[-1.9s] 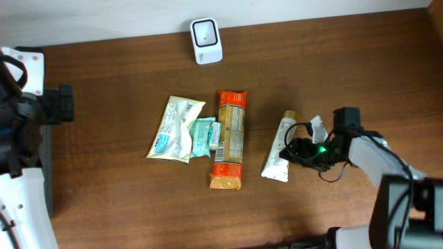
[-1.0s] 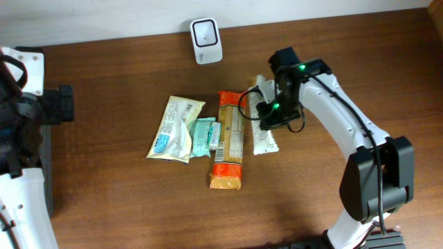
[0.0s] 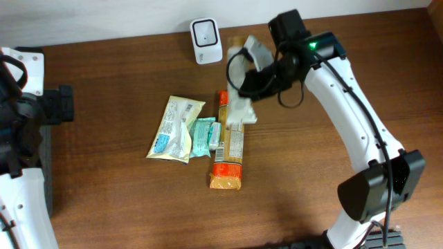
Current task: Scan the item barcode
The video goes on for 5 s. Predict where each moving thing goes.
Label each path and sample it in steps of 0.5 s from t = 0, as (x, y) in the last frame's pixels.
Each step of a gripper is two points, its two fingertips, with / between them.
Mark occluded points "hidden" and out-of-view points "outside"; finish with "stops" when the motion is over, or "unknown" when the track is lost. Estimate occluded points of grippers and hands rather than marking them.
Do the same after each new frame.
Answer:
white tube with gold cap: (239, 83) (213, 37) (221, 28) (223, 40) (290, 60) (352, 91) (373, 123) (376, 129) stops
orange spaghetti pack: (229, 140) (229, 140) (229, 140) (229, 140) (229, 140) (229, 140) (229, 140) (229, 140) (217, 140) (242, 74) (233, 48)
small teal tissue pack: (215, 136) (215, 136) (215, 136) (215, 136) (215, 136) (215, 136) (215, 136) (215, 136) (203, 137) stops
flat teal wipes packet: (201, 137) (201, 137) (201, 137) (201, 137) (201, 137) (201, 137) (201, 137) (201, 137) (188, 137) stops
pale yellow pouch with blue label: (175, 129) (175, 129) (175, 129) (175, 129) (175, 129) (175, 129) (175, 129) (175, 129) (164, 127) stops
right gripper: (239, 93)/(244, 96) (212, 36)/(218, 35) (220, 28)/(225, 26) (222, 39)/(227, 36) (287, 60)/(292, 59) (348, 88)/(354, 91) (328, 104)/(342, 111) (243, 127)/(264, 131) (219, 142)/(230, 141) (244, 80)/(250, 82) (236, 53)/(241, 55)

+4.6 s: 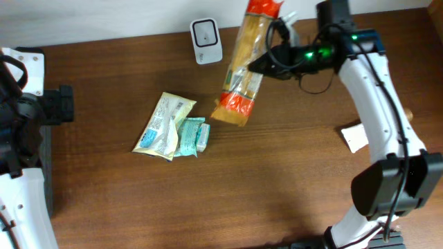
orange spaghetti pack: (247, 61) (229, 44) (211, 28) (196, 14) (236, 32) (312, 68) (346, 103) (349, 117) stops
small teal tissue pack: (203, 137) (203, 137) (203, 137) (203, 137) (203, 137) (203, 137) (203, 137) (203, 137) (203, 137) (209, 129) (218, 100)
right gripper: (249, 67)/(254, 71) (233, 49)/(238, 51) (217, 31)/(222, 31) (203, 16)/(210, 14) (241, 34)/(247, 33) (313, 71)/(319, 73) (344, 90)/(355, 98) (242, 117)/(252, 121) (201, 137)/(209, 138) (209, 130)/(215, 132) (221, 102)/(226, 105)

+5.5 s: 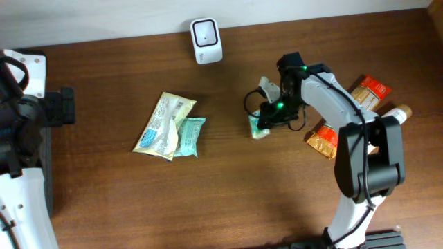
small teal tissue pack: (259, 125) (280, 127) (273, 116) (259, 90) (233, 69) (214, 26) hidden hidden (214, 36) (276, 63) (337, 90)
right gripper: (258, 125)/(263, 127) (282, 127)/(287, 129) (277, 124)/(282, 127) (261, 101)/(264, 104) (238, 81)/(242, 84) (219, 33)/(224, 34) (209, 4)/(215, 3) (206, 20)/(212, 18) (215, 37)/(222, 35) (275, 63)/(281, 64) (335, 89)/(341, 92)

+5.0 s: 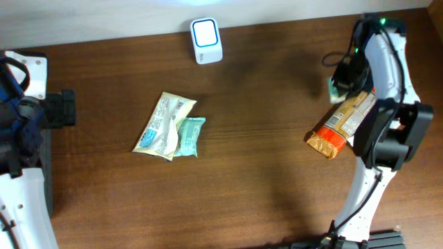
small teal tissue pack: (337, 90) (330, 98) stops
flat teal wipes packet: (188, 137) (188, 137) (188, 137) (198, 137) (216, 137) (224, 137) (219, 142) (218, 141) (219, 138) stops
right gripper: (335, 89)/(341, 92) (309, 77)/(328, 86) (190, 124)/(196, 125) (198, 129)/(210, 129) (219, 133)/(235, 133) (237, 120)/(253, 114) (226, 141)/(237, 142) (219, 140)/(229, 140) (210, 146)/(221, 142) (211, 148)/(221, 144) (219, 136)/(230, 133)

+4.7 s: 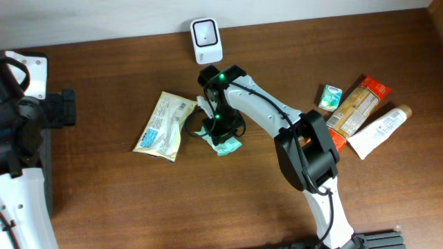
flat teal wipes packet: (219, 138) (218, 136) (217, 133) (214, 133) (207, 137) (213, 120) (237, 77) (237, 50) (231, 33) (222, 22) (213, 12)
right gripper: (215, 143)/(224, 140) (221, 130)/(235, 128) (227, 118)/(246, 115) (223, 117)/(245, 116) (210, 131)/(225, 132) (224, 115)/(229, 117) (253, 74)/(258, 78) (250, 51)/(255, 56) (242, 36)/(247, 40) (230, 26)/(236, 28) (218, 16)/(224, 16)

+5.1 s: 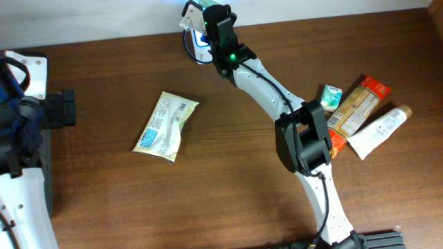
flat teal wipes packet: (211, 10) (211, 15) (238, 43) (265, 71) (292, 99) (299, 103) (306, 106) stops
right gripper: (215, 14)/(222, 13) (216, 18)/(223, 17) (242, 41)/(249, 40) (269, 63)/(275, 63) (295, 86)/(301, 86) (245, 95)/(253, 97) (194, 105)/(204, 108) (156, 136)/(166, 146) (183, 142)/(199, 138) (191, 142)/(205, 135) (192, 141)/(201, 136)

